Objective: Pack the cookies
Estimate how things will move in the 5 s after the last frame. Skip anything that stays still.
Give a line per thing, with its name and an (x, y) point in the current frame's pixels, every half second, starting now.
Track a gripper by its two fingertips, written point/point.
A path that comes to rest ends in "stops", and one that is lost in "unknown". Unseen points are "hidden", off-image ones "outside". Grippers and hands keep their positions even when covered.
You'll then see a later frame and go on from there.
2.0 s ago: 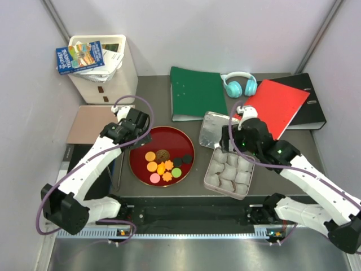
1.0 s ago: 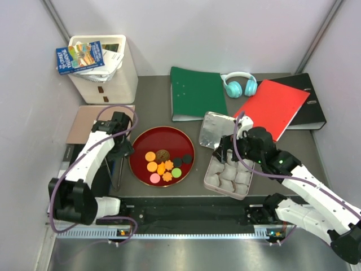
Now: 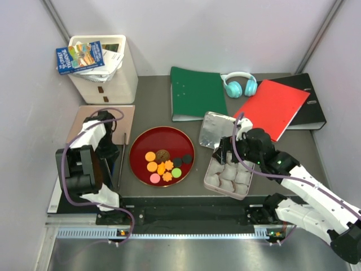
metal tongs: (115, 162) (115, 162) (115, 162) (115, 162) (115, 162) (115, 162) (116, 166) (115, 149) (120, 136) (115, 132) (115, 132)
robot's left gripper: (104, 167)/(112, 163) (111, 166)/(111, 166) (111, 159)/(120, 154) (121, 162)/(130, 159) (119, 161)/(129, 157) (118, 163)/(126, 160) (119, 163)/(119, 163) (117, 144)/(117, 144) (126, 135)/(126, 135) (113, 128)/(122, 127) (114, 139)/(129, 129)

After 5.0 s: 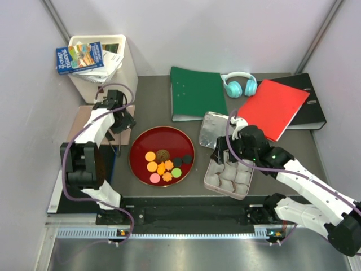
metal tongs: (115, 132) (115, 132) (115, 132) (116, 132) (116, 131) (115, 129) (115, 130) (128, 130) (152, 143) (172, 157) (177, 161)
robot's left gripper: (114, 139)/(129, 129) (106, 145)/(121, 134) (104, 147)/(119, 138) (104, 145)/(121, 137) (107, 144)/(124, 136) (108, 142)/(122, 134) (112, 140)/(118, 137) (128, 132)/(135, 130) (145, 147)/(152, 147) (167, 163)/(176, 166) (168, 163)/(178, 167)
robot's right gripper: (211, 156)/(228, 151) (212, 157)/(229, 153) (213, 157)/(230, 153) (212, 158)/(229, 153) (212, 157)/(229, 153) (212, 157)/(229, 153) (212, 158)/(229, 153) (210, 155)/(227, 150) (212, 151)/(230, 146) (217, 151)/(235, 146) (217, 151)/(235, 146)

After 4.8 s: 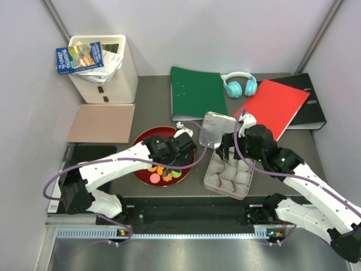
metal tongs: (177, 159) (178, 164) (178, 169) (179, 161) (193, 154) (205, 153) (209, 155) (209, 158) (206, 155) (189, 153) (175, 162)
black sandwich cookie: (187, 159) hidden hidden hidden hidden hidden hidden hidden hidden (218, 160) (218, 160)
robot's left gripper: (168, 162)/(177, 166) (169, 164)/(179, 168) (172, 171)/(177, 174) (170, 161)/(176, 164) (183, 151)/(189, 154) (198, 152)/(203, 156) (204, 157)/(210, 160) (204, 157)/(210, 161) (199, 154)/(210, 162) (176, 142)/(188, 147) (161, 162)/(174, 167)
robot's right gripper: (217, 151)/(235, 146) (217, 151)/(235, 146) (217, 152)/(235, 147) (217, 152)/(235, 147) (224, 138)/(245, 134) (249, 132)/(271, 136) (254, 138)/(276, 144) (254, 139)/(277, 144) (253, 139)/(275, 144) (249, 138)/(271, 142) (244, 139)/(265, 143)

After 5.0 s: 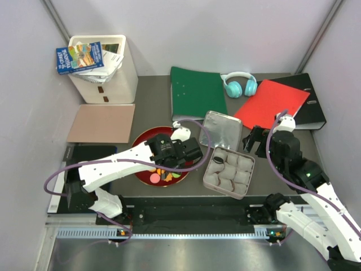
metal tongs: (175, 162) (175, 169) (174, 172) (174, 172) (171, 177) (170, 178) (170, 178) (170, 178) (170, 178) (168, 180) (166, 163)
robot's left gripper: (161, 162)/(174, 167) (165, 170)/(177, 175) (166, 173)/(175, 177) (164, 172)/(174, 177) (163, 170)/(174, 176) (145, 177)/(166, 183) (157, 177)/(177, 182) (154, 174)/(173, 177) (157, 177)/(175, 181) (166, 180)/(175, 182) (161, 166)/(170, 168)
robot's right gripper: (244, 139)/(265, 143) (243, 140)/(265, 144) (243, 141)/(264, 144) (243, 141)/(264, 144) (243, 141)/(264, 145) (241, 142)/(262, 145) (240, 142)/(260, 145) stops

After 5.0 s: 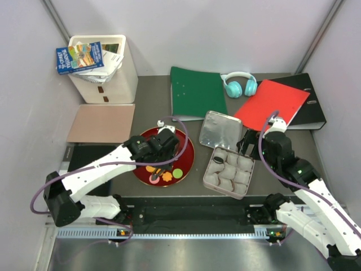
metal tongs: (166, 161) (166, 157) (190, 156) (210, 155) (214, 162) (214, 166) (210, 163) (180, 161) (164, 165) (164, 170) (167, 173)
robot's left gripper: (161, 164)/(170, 166) (157, 163)/(165, 165) (183, 155)/(191, 158) (210, 154)/(216, 158) (215, 166)/(221, 171) (212, 168)/(220, 173) (211, 165)/(220, 173) (169, 152)/(179, 154) (153, 172)/(166, 173) (158, 174)/(170, 175) (160, 176)/(168, 177)
robot's right gripper: (238, 143)/(259, 146) (237, 142)/(257, 145) (242, 138)/(263, 141) (249, 140)/(271, 145) (250, 141)/(272, 146) (250, 141)/(272, 146) (250, 142)/(271, 146) (245, 140)/(267, 144) (241, 141)/(261, 145) stops

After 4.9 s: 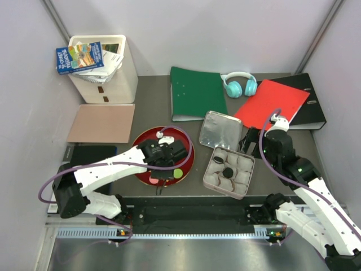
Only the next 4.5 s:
metal tongs: (164, 174) (175, 168) (189, 168) (201, 171) (201, 170) (198, 169) (178, 166) (158, 162) (155, 162) (153, 168)
orange flower-shaped cookie: hidden (190, 153) (202, 156) (216, 159) (215, 164) (214, 170) stops
robot's left gripper: (160, 177)/(167, 178) (169, 163)/(177, 165) (192, 160)/(199, 162) (200, 169)/(206, 172) (198, 169)/(205, 173) (193, 165)/(203, 171) (150, 166)/(160, 165) (143, 169)/(153, 167) (146, 167)/(157, 165) (144, 171)/(155, 169)
robot's right gripper: (241, 142)/(261, 146) (242, 141)/(263, 145) (246, 138)/(267, 142) (246, 138)/(268, 142) (246, 138)/(268, 142) (246, 138)/(267, 142) (242, 138)/(264, 142) stops

